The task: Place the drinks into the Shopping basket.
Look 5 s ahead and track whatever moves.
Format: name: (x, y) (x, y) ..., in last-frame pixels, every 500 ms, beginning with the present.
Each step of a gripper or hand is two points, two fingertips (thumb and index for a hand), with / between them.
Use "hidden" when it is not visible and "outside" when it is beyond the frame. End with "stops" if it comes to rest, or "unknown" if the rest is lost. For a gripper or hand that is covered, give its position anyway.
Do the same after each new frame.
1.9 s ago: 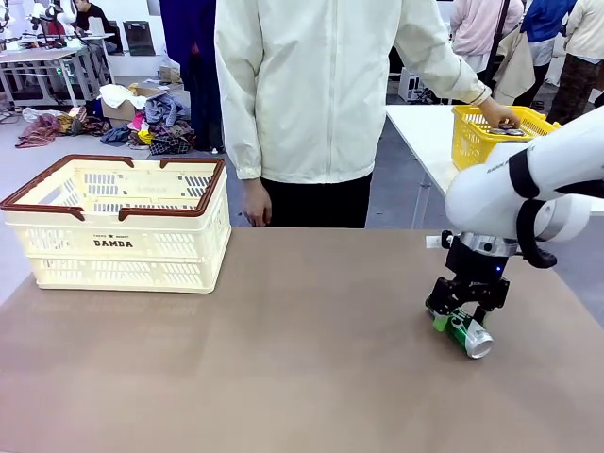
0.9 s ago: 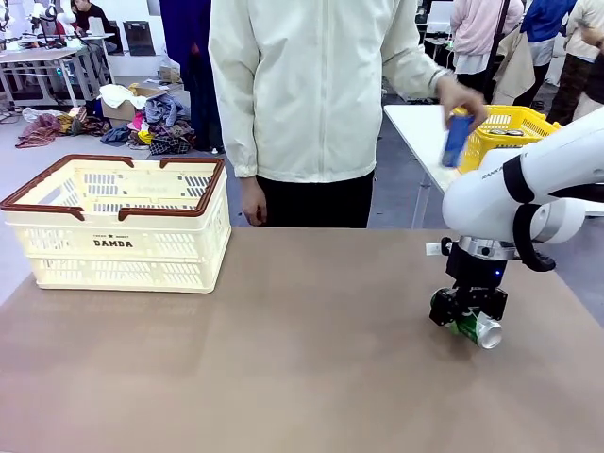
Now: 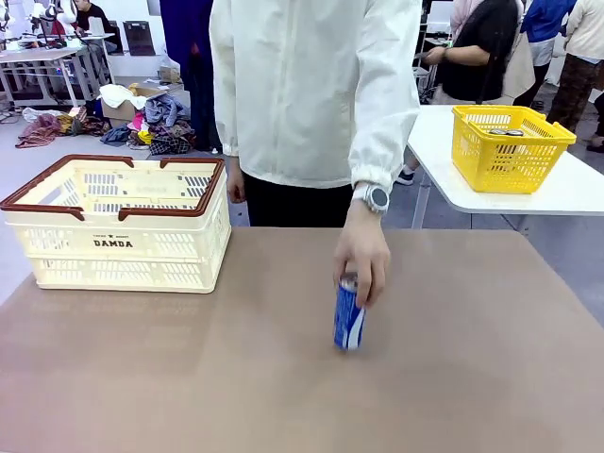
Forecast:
green soda can: hidden (553, 270) (552, 260) (446, 221) (353, 208) (318, 206) (299, 242) (274, 271) (265, 285) (265, 296) (269, 300)
blue and white can: (350, 312) (359, 346) stops
hand on the left: (243, 198)/(238, 202) (240, 193)/(235, 195) (252, 212)/(245, 216) (260, 210)/(254, 214) (266, 210)/(261, 214) (271, 216)/(266, 219) (272, 215)/(267, 218) outside outside outside outside
hand on the right: (337, 286)/(360, 306) (343, 295)/(392, 318) (367, 203)/(372, 208) (379, 210)/(384, 216) (383, 215)/(387, 221) (384, 220)/(389, 226) (384, 222)/(390, 227) (377, 217)/(382, 222) (367, 215)/(371, 219) (361, 215)/(365, 220) (360, 216)/(365, 222)
robot's right gripper: outside (536, 296)/(528, 291) (521, 282)/(513, 275) (432, 247)/(421, 240) (323, 210)/(308, 204) (312, 219)/(296, 215) (307, 266)/(288, 261) (268, 288)/(249, 283) (274, 310)/(256, 308) (276, 309)/(251, 306) (283, 301)/(241, 296)

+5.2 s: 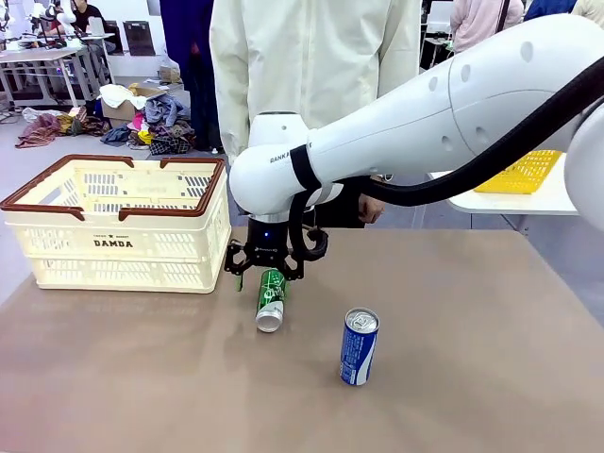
robot's left gripper: outside outside outside outside outside outside (4, 150)/(7, 201) (218, 266)/(180, 289) (283, 299)/(239, 300) (289, 303)/(244, 303) (303, 289)/(259, 291)
robot's right gripper: (284, 297)/(241, 291) (298, 281)/(253, 274) (386, 231)/(351, 200) (513, 208)/(544, 161) (564, 265)/outside (568, 249)/outside stops

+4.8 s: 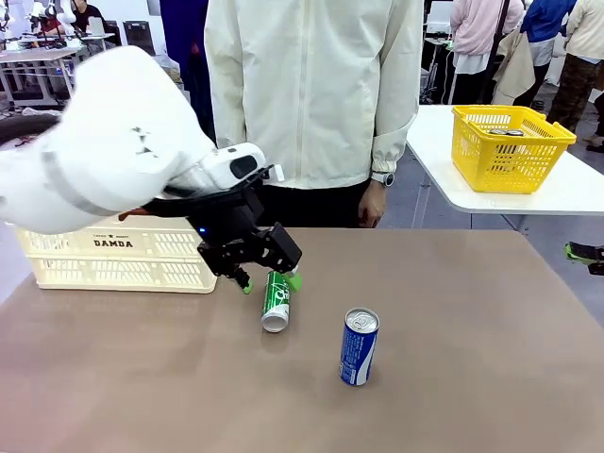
green soda can: (277, 300) (277, 300) (277, 300) (277, 300) (276, 300) (274, 301) (268, 269) (201, 159) (171, 149) (155, 170) (150, 188)
robot's left gripper: (297, 288)/(254, 289) (309, 285)/(266, 288) (308, 288)/(267, 291) (302, 297)/(261, 300) (298, 306)/(259, 306) (290, 308)/(265, 306) (288, 285)/(263, 284) (228, 164)/(199, 162) (159, 175)/(134, 176) (162, 190)/(137, 191) (168, 195)/(144, 194)

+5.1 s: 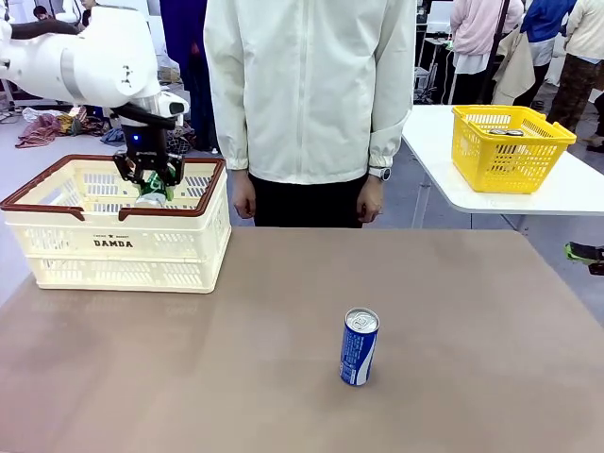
green soda can: (153, 192) (155, 209) (163, 231) (173, 241) (181, 241) (191, 242) hidden hidden hidden hidden hidden
green soda can: (496, 149) (496, 149) (496, 149) (496, 149) (496, 149) (496, 149) (496, 149) (496, 149) (496, 149) (496, 149) (523, 80)
hand on the left: (254, 214)/(247, 218) (253, 210)/(247, 214) (253, 209)/(247, 213) (253, 213)/(247, 217) (254, 217)/(247, 220) (255, 219)/(249, 223) (272, 221)/(266, 225) (294, 223)/(288, 227) (301, 223)/(295, 228) (286, 223)/(280, 226) (274, 222)/(268, 226)
hand on the right: (358, 216)/(362, 222) (357, 211)/(362, 216) (357, 209)/(362, 215) (358, 213)/(363, 219) (360, 217)/(364, 223) (361, 220)/(366, 226) (405, 179)/(414, 180) (460, 128)/(474, 123) (491, 107)/(507, 102) (488, 132)/(501, 135) (498, 83)/(520, 69)
robot's left gripper: (170, 199)/(147, 197) (170, 223)/(148, 220) (171, 228)/(148, 225) (176, 221)/(140, 217) (174, 188)/(135, 191) (64, 108)/(38, 148) outside outside outside outside outside

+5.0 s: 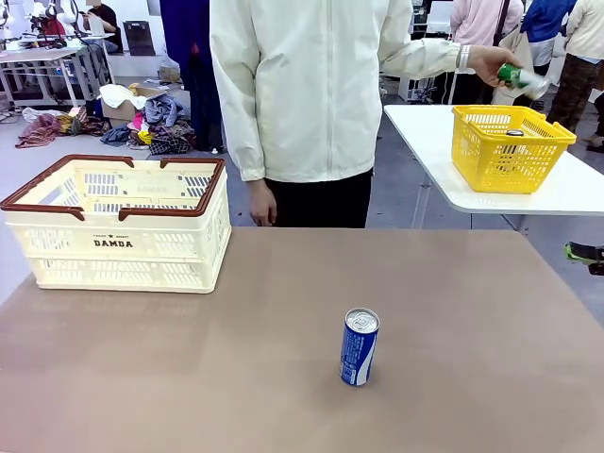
green soda can: (523, 80) (451, 166) (300, 266) (262, 308) stops
hand on the left: (274, 222)/(268, 226) (258, 216)/(252, 220) (242, 195)/(237, 198) (243, 184)/(239, 187) (241, 192)/(236, 194) (257, 204)/(252, 207) (271, 213)/(265, 217) outside outside outside outside
hand on the right: (498, 83)/(520, 69) (435, 156)/(453, 172) (303, 255)/(310, 277) (266, 300)/(256, 321) (278, 296)/(269, 309) (344, 252)/(342, 261) (392, 218)/(397, 224) (377, 218)/(382, 224) (374, 208)/(378, 214) (363, 207)/(368, 213) outside
robot's left gripper: outside (101, 190)/(75, 215) (183, 232)/(152, 244) (54, 173)/(33, 206) outside (60, 150)/(30, 187) (277, 249)/(221, 252) (366, 286)/(309, 295) (382, 295)/(323, 305) (387, 315)/(326, 322) (388, 334)/(331, 337)

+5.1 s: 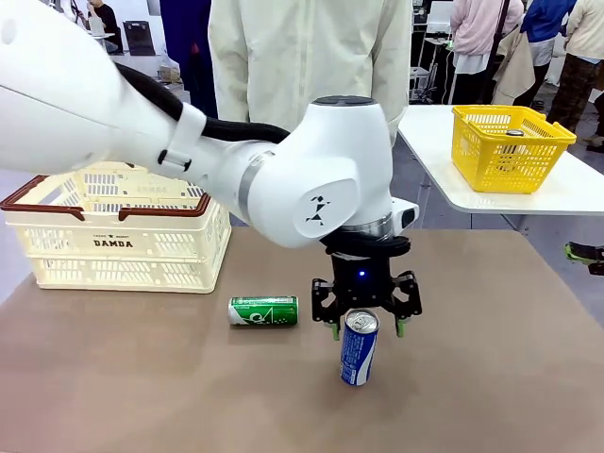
blue and white can: (359, 346) (359, 346) (359, 346) (359, 346) (320, 300) (255, 222) (188, 163) (133, 170) (137, 155) (100, 148) (83, 160)
robot's left gripper: (396, 333)/(338, 335) (399, 331)/(343, 333) (391, 332)/(336, 334) (384, 341)/(344, 342) (374, 338)/(342, 338) (350, 283)/(313, 280) (194, 138)/(158, 149) (152, 159)/(119, 175) (161, 149)/(128, 163) (115, 138)/(83, 143) (93, 167)/(65, 172)

